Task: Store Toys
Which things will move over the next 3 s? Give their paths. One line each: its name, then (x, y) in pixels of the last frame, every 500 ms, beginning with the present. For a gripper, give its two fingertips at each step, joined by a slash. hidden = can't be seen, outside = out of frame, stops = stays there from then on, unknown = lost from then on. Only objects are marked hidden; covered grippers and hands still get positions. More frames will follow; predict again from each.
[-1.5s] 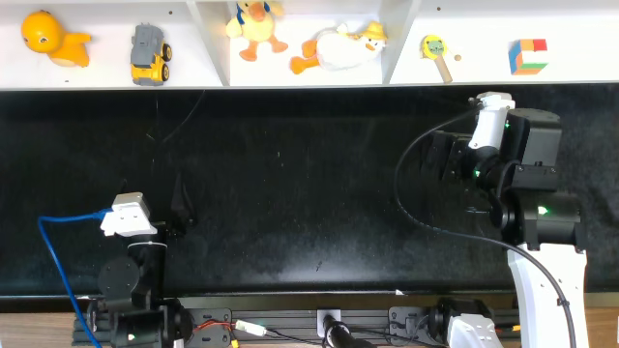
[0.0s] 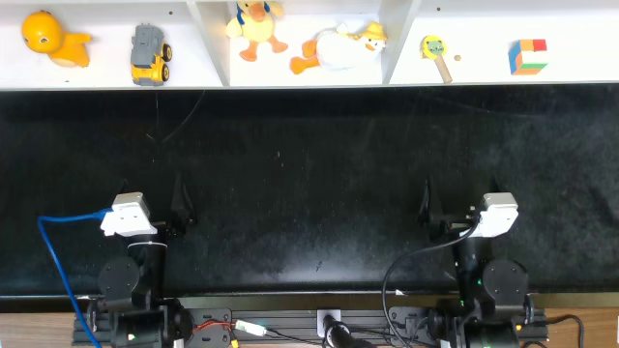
robot's right gripper: (430, 179)/(485, 177) (422, 174)/(471, 173) stops

